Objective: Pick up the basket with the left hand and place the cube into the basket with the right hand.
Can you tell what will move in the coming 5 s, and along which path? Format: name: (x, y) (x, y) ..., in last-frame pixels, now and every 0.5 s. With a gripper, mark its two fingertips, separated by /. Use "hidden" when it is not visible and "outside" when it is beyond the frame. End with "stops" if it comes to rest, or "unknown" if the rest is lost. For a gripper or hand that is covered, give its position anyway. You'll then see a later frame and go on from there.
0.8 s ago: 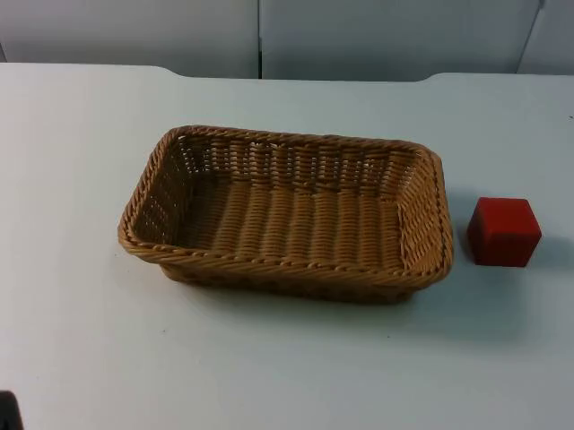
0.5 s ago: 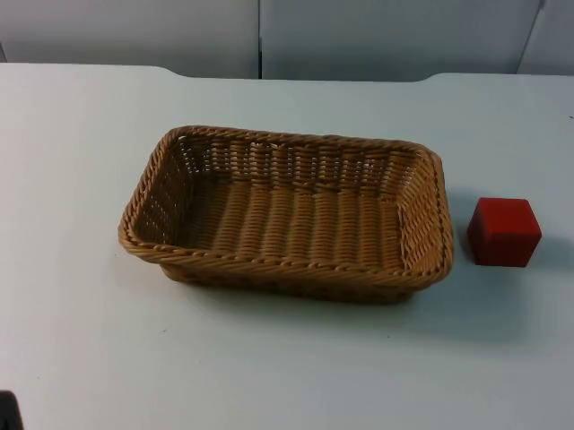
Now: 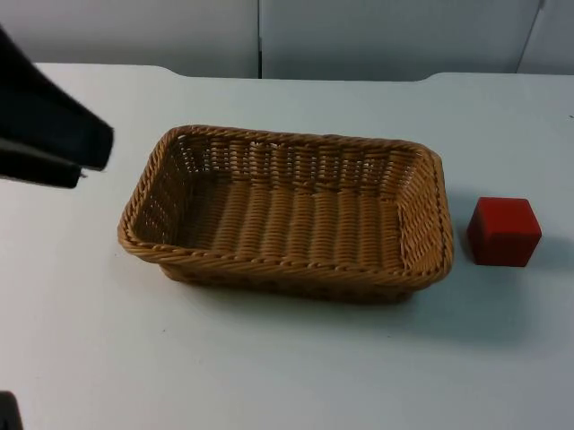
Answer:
brown wicker basket: (288, 213) (288, 213) (276, 204) (264, 195) (258, 181) (272, 146) (277, 134) stops
left gripper: (104, 161)/(74, 181) (149, 171)/(96, 185) (145, 172)/(104, 182) (141, 172)/(113, 178) (138, 167)/(120, 170) (143, 135)/(124, 139) (144, 123)/(126, 127) stops

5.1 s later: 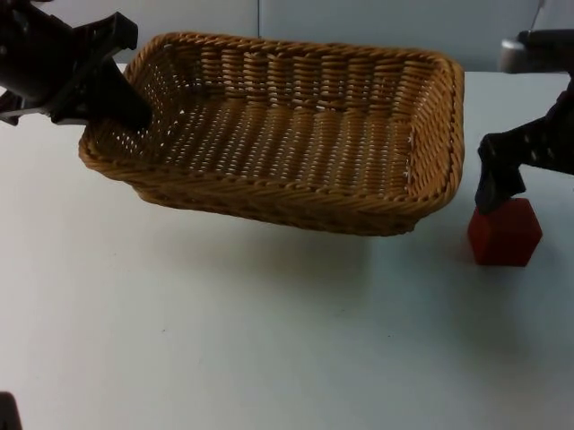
brown wicker basket: (277, 134) (277, 134) (277, 134) (277, 134) (275, 139) (273, 141) (268, 135) (300, 213) (292, 224) stops
red cube: (504, 231) (508, 225) hidden (302, 91) (278, 124) (261, 145) (258, 141) (287, 212) (283, 226) (279, 230) (278, 230)
left gripper: (144, 123)/(126, 127) (144, 123)/(126, 127) (144, 123)/(126, 127) (144, 123)/(126, 127) (144, 124)/(125, 128) (143, 124)/(125, 128) (141, 121)/(122, 125) (178, 194)/(161, 198) (168, 184)/(121, 188) outside outside
right gripper: (483, 209)/(515, 190) (489, 228)/(510, 202) outside (283, 96)/(319, 73) outside outside outside outside outside outside outside

